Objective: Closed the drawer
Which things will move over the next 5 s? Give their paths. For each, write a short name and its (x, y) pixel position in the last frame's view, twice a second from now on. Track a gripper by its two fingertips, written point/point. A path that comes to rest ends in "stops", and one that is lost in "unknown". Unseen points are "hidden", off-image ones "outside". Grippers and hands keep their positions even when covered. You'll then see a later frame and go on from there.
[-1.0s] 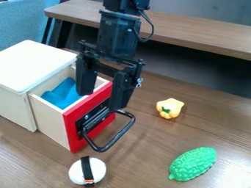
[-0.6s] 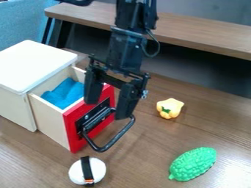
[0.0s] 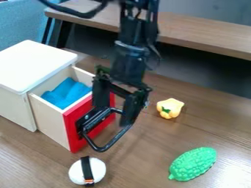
wooden drawer with red front and black handle: (75, 109) (75, 109) (75, 109) (75, 109) (75, 109) (72, 107) (62, 101) (52, 95) (44, 91) (42, 90) (42, 90)
black robot gripper: (100, 110)/(126, 125) (92, 115)/(117, 129) (87, 110)/(113, 126) (90, 112)/(115, 126) (93, 118)/(117, 130) (87, 117)/(110, 129) (71, 113)/(95, 122) (59, 107)/(82, 117) (50, 103)/(73, 113) (57, 100)/(80, 111) (74, 96)/(98, 108)

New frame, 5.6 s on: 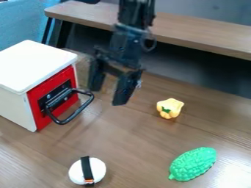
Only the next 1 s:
black robot gripper: (94, 91)/(119, 104) (82, 82)/(111, 97) (62, 67)/(93, 85)

